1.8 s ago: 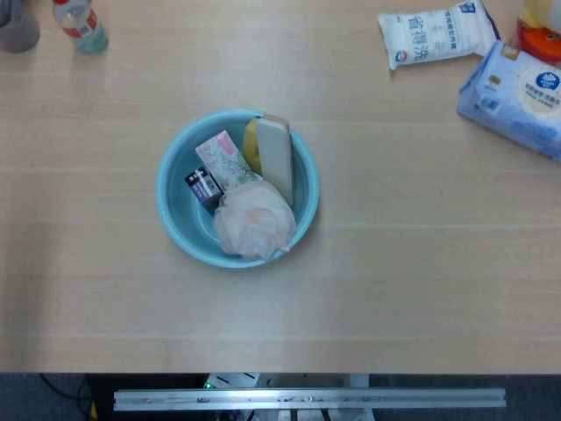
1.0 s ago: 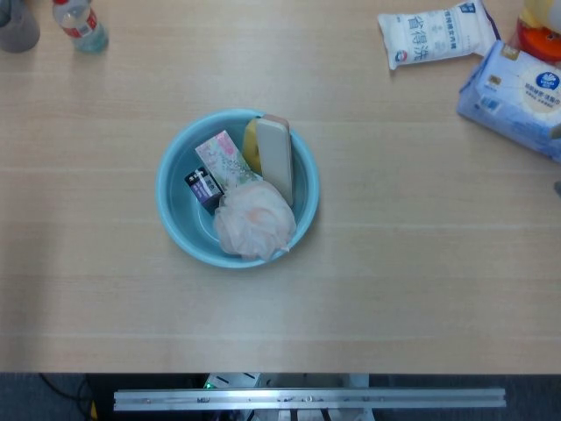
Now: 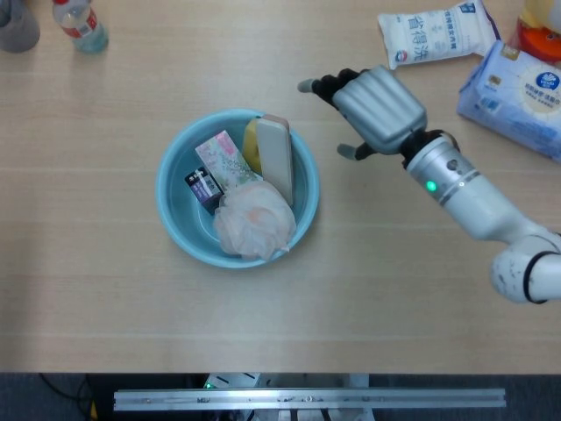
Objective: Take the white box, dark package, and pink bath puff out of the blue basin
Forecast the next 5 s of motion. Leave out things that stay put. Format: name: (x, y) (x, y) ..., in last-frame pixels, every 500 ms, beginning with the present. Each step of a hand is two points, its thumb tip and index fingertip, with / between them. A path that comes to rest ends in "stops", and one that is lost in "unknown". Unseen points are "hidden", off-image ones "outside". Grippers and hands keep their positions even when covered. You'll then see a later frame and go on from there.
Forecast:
long white box: (275, 163) (275, 163) (275, 163) (282, 166) (286, 165) (293, 157) (352, 117) (384, 104) (358, 117) (348, 117) (353, 114)
right robot hand: (339, 149)/(300, 87) (290, 150)/(245, 96) (286, 160)/(242, 114) (297, 162)/(261, 123) (303, 163)/(273, 129) (311, 156)/(283, 124) (371, 123)/(349, 84) (401, 112)/(383, 72) (374, 122)/(355, 82) (376, 124)/(350, 64) (418, 129)/(386, 46)

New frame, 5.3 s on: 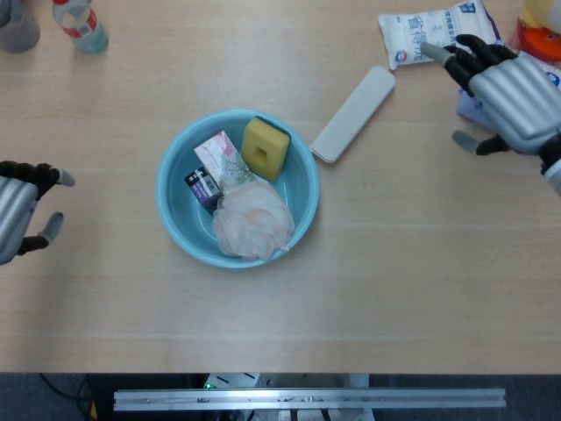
black and purple package: (205, 189) (205, 189) (205, 189) (205, 189) (205, 189) (205, 189) (205, 187) (205, 181) (156, 142) (103, 126) (103, 144)
left robot hand: (60, 215)/(73, 182) (115, 186)/(124, 154) (164, 190)/(174, 146) (188, 200)/(212, 152) (197, 206)/(221, 162) (197, 208)/(218, 172) (197, 204)/(214, 173) (195, 198)/(210, 167) (142, 156)/(153, 125) (92, 139)/(99, 108) (91, 153)/(100, 112)
right robot hand: (455, 135)/(422, 47) (486, 156)/(457, 68) (497, 158)/(470, 70) (517, 161)/(493, 69) (526, 162)/(505, 70) (531, 161)/(511, 69) (533, 160)/(514, 66) (535, 158)/(516, 63) (530, 160)/(512, 67) stops

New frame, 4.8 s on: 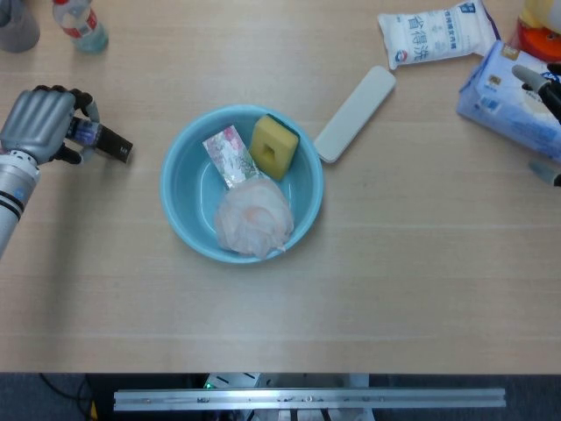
black and purple package: (99, 139) (109, 152) stops
pink bath puff: (254, 217) (254, 217) (254, 217) (254, 217) (254, 217) (256, 218) (257, 223) (222, 201) (118, 172) (95, 216) (99, 285)
floral patterned box: (246, 183) (246, 183) (246, 183) (246, 183) (246, 183) (246, 183) (245, 194) stops
left robot hand: (90, 152)/(96, 122) (93, 155)/(106, 98) (120, 171)/(140, 111) (185, 239)/(225, 185) (213, 249)/(252, 197) (230, 247)/(262, 198) (241, 245)/(252, 218) (202, 226)/(204, 205) (105, 196)/(102, 175) (72, 211)/(84, 173) (79, 196)/(89, 122)
right robot hand: (530, 164)/(514, 70) (530, 163)/(514, 70) (527, 164)/(508, 70) (531, 166)/(515, 72) (540, 166)/(525, 73) (545, 165)/(530, 72) (550, 162)/(535, 68) (546, 162)/(530, 68) (529, 164)/(511, 71) (535, 164)/(520, 71) outside

